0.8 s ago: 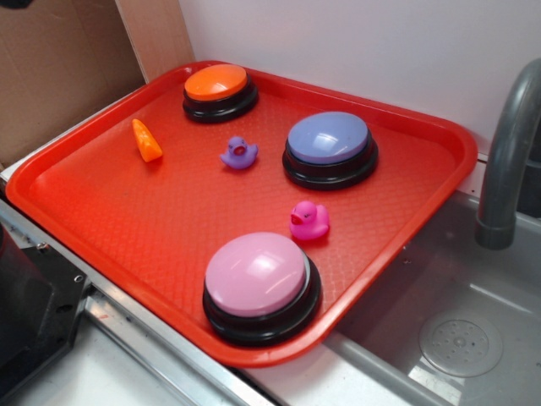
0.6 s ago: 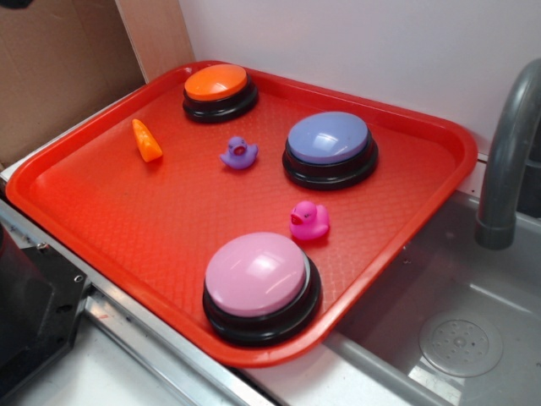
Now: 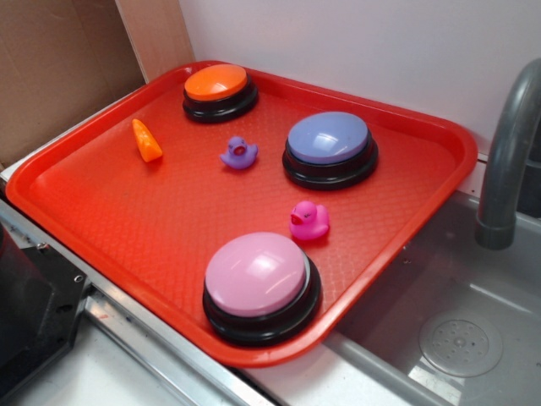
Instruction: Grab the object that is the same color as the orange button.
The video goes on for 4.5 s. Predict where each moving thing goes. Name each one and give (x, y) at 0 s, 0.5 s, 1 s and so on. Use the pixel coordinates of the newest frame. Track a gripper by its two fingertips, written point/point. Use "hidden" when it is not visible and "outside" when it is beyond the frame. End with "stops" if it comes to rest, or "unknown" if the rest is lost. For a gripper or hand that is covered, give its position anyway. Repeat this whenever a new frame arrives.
orange toy fruit wedge: (146, 141) (146, 141) (146, 141) (146, 141) (146, 141) (146, 141) (146, 141) (146, 141) (142, 146) (117, 95)
robot's right gripper: outside outside (78, 10)/outside (108, 59)/(171, 50) (84, 97)/(144, 90) (99, 129)/(158, 124) (114, 151)/(172, 145) (129, 162)/(183, 154) (142, 164)/(171, 159) (127, 113)/(148, 114)

